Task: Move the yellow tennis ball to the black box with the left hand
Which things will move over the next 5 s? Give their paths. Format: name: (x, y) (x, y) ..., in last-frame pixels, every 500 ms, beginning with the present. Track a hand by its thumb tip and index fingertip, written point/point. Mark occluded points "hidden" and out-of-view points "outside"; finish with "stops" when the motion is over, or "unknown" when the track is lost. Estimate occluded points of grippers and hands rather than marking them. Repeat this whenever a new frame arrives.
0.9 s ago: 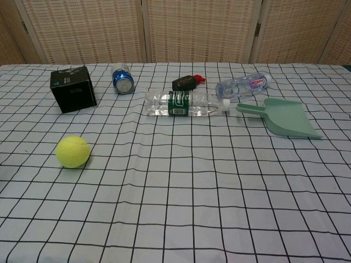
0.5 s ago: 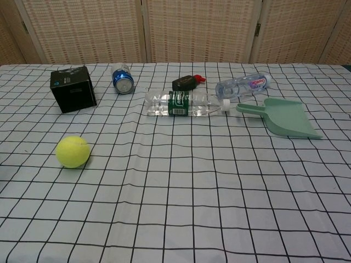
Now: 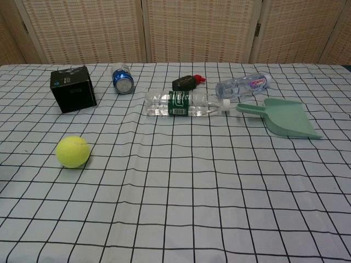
yellow tennis ball: (73, 152) (73, 152) (73, 152) (73, 152) (73, 151) (74, 148) (74, 142) (74, 137) (79, 129) (83, 124) (83, 119)
left robot hand: outside outside (23, 159)/(52, 173) (31, 160)/(62, 168) (41, 159)/(74, 159) (48, 159)/(82, 155) (57, 155)/(88, 149) (65, 148)/(95, 142) (68, 140)/(96, 137) (72, 134)/(98, 131) (75, 129)/(99, 126)

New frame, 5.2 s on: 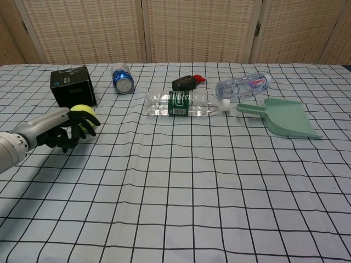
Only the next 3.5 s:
yellow tennis ball: (82, 117) (83, 113) (82, 108) (82, 105) (82, 101) (80, 96) (78, 92) (77, 89)
left robot hand: (76, 127)/(99, 124) (76, 121)/(98, 121) (78, 117)/(98, 118) (83, 113)/(100, 116) (87, 110)/(100, 111) (92, 110)/(104, 99) (89, 110)/(99, 94) (84, 108)/(89, 92)

